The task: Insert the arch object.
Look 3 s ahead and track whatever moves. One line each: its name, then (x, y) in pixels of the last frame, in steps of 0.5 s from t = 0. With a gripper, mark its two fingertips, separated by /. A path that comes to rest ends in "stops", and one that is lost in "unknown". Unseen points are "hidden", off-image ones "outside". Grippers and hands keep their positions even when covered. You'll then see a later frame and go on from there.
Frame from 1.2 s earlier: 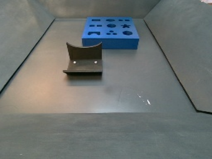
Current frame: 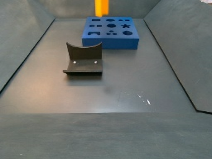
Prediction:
orange arch block: (102, 3) (100, 10) (98, 16) (92, 18) (92, 20) (95, 22) (96, 30)
robot gripper: outside outside (98, 12)/(97, 10) (92, 15)/(92, 12) (92, 16)/(91, 14) (95, 19)/(94, 16) (96, 27)/(96, 24)

